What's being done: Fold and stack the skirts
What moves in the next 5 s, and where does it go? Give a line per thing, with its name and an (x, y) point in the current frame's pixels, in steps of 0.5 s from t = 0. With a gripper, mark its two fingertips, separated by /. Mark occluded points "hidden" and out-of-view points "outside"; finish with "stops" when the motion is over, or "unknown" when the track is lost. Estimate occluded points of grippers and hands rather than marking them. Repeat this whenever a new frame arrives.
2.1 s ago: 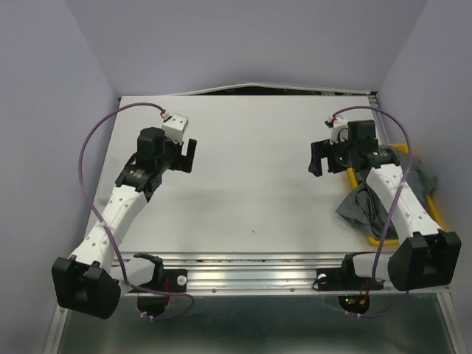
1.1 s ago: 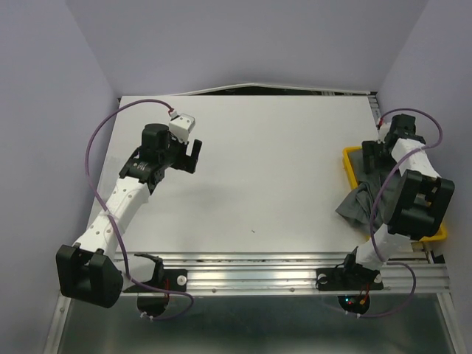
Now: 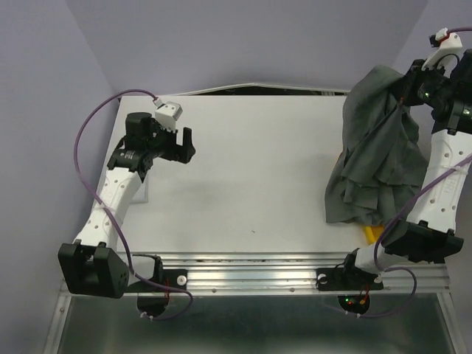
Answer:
grey pleated skirt: (376, 155) (307, 143) (262, 173) (260, 182) (260, 182) (260, 182) (255, 178) (259, 164) (263, 161) stops
robot's left gripper: (171, 143)/(195, 150) (161, 130)/(182, 135) (172, 155)/(190, 169) (192, 167)/(206, 185) (202, 174)/(216, 189) (194, 177)/(210, 188) (193, 180)/(210, 191) (193, 175)/(210, 185) (200, 178)/(207, 201) (209, 177)/(208, 200) (219, 180)/(218, 192)
robot's right gripper: (389, 84)/(389, 84) (298, 80)/(298, 80) (287, 185)/(296, 176) (288, 187)/(298, 176) (268, 198)/(276, 179) (259, 184)/(259, 182) (256, 154)/(257, 153) (259, 130)/(260, 129) (264, 125)/(264, 125) (261, 126)/(262, 126) (260, 127)/(261, 127)

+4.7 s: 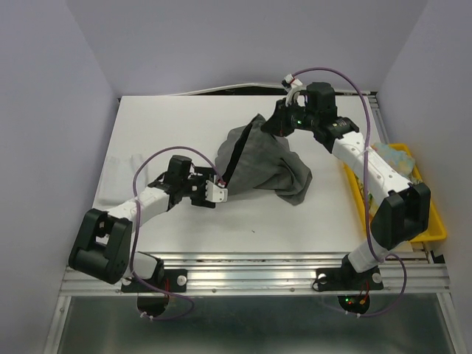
grey pleated skirt: (263, 161) (263, 161) (263, 161) (263, 161) (264, 160) (261, 160) (256, 170) (254, 173) (255, 170) (250, 166) (244, 165)
robot's left gripper: (213, 174)/(212, 196) (219, 181)/(218, 195) (211, 182)/(208, 204) (219, 183)/(216, 198) (218, 186)/(218, 186) (204, 165)/(204, 165) (211, 196)/(211, 196) (215, 192)/(215, 192) (210, 182)/(210, 182) (196, 140)/(196, 140) (198, 161)/(198, 161)
robot's right gripper: (261, 127)/(261, 126) (260, 128)/(261, 127) (260, 128)/(261, 127) (259, 128)/(260, 128) (262, 127)/(263, 127) (281, 163)/(282, 163) (280, 181)/(289, 171) (270, 188)/(278, 167) (267, 178)/(267, 178) (283, 134)/(297, 114) (246, 186)/(256, 167)

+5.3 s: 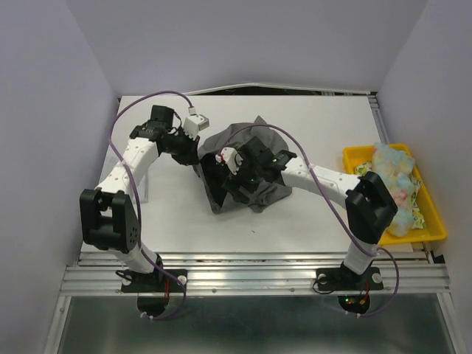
grey pleated skirt: (244, 165) (245, 164) (262, 150) (258, 138) (253, 100) (251, 84) (248, 127) (252, 102) (250, 150) (244, 190) (244, 195)
robot's left gripper: (199, 162)/(199, 162) (198, 164)/(198, 164) (191, 150)/(191, 150) (186, 133)/(186, 133) (184, 55)/(184, 55) (176, 76)/(176, 76) (179, 76)/(179, 76) (179, 89)/(179, 89) (174, 107)/(174, 107) (190, 122)/(202, 127) (184, 138)/(193, 141)
robot's right gripper: (234, 198)/(244, 178) (246, 173)/(246, 173) (295, 113)/(295, 113) (304, 100)/(304, 100) (301, 42)/(301, 42) (307, 56)/(307, 56) (306, 58)/(306, 58) (309, 69)/(309, 69) (317, 90)/(317, 90) (292, 134)/(307, 137) (287, 128)/(290, 127)

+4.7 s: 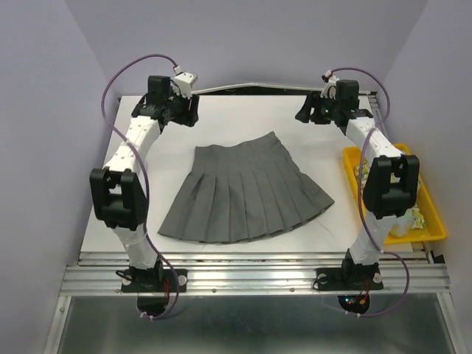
grey pleated skirt: (244, 195) (244, 195) (241, 197) (241, 182) (240, 179) (236, 193) (236, 200) (245, 205) (247, 208) stops
robot's left gripper: (185, 114)/(199, 119) (189, 163)/(195, 166) (203, 179)/(207, 180) (226, 139)/(234, 143) (212, 131)/(223, 138) (207, 176)/(217, 182) (210, 181)/(217, 187) (227, 187)/(231, 196) (225, 133)/(231, 147) (218, 131)/(228, 144) (217, 140)/(223, 148)
robot's right gripper: (294, 116)/(307, 116) (289, 149)/(291, 148) (294, 191)/(295, 190) (267, 212)/(270, 210) (276, 160)/(280, 158) (276, 209)/(277, 207) (263, 205)/(265, 203) (274, 146)/(285, 140) (285, 157)/(294, 150) (290, 166)/(299, 159) (294, 166)/(297, 163)

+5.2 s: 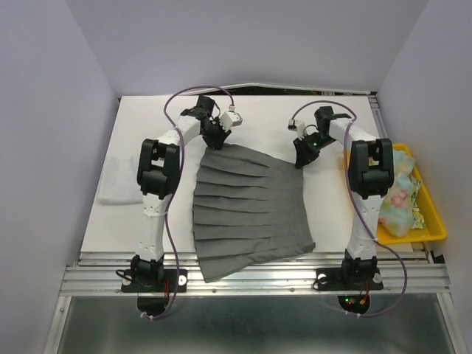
grey pleated skirt: (247, 209) (248, 187) (253, 166) (255, 177) (259, 181) (266, 177) (266, 185) (266, 172) (245, 155) (242, 157) (240, 158)
robot's left gripper: (218, 145)/(220, 148) (217, 118)/(218, 119) (209, 106)/(209, 107) (221, 178)/(222, 179) (224, 197)/(225, 198) (229, 172)/(229, 173) (242, 215)/(242, 216) (225, 186)/(225, 187) (200, 145)/(210, 154) (234, 185)/(236, 186) (252, 199)/(252, 199)
robot's right gripper: (295, 166)/(296, 166) (295, 142)/(295, 142) (300, 122)/(300, 122) (309, 161)/(309, 161) (310, 178)/(310, 178) (317, 144)/(317, 144) (324, 184)/(324, 184) (312, 196)/(312, 196) (285, 189)/(285, 189) (267, 199)/(267, 199) (263, 199)/(263, 199)

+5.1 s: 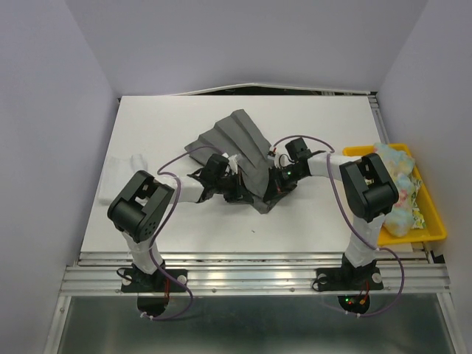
grey pleated skirt: (240, 157) (240, 157) (240, 157) (241, 160) (241, 160) (241, 165) (242, 172) (241, 169) (241, 170) (241, 178) (242, 183)
robot's left gripper: (252, 200)/(252, 200) (251, 199)/(251, 199) (249, 198)/(249, 198) (239, 166)/(243, 166) (220, 152)/(223, 152) (206, 146)/(223, 153) (224, 191)/(230, 217) (250, 220)/(251, 242) (253, 214)/(254, 222) (249, 222)/(249, 222) (248, 241)/(248, 241)
robot's right gripper: (263, 199)/(263, 199) (261, 193)/(261, 193) (258, 201)/(258, 201) (252, 204)/(257, 204) (265, 174)/(271, 171) (266, 196)/(270, 194) (255, 180)/(262, 177) (251, 175)/(257, 173) (252, 176)/(256, 175) (253, 177)/(261, 173) (246, 139)/(258, 132)

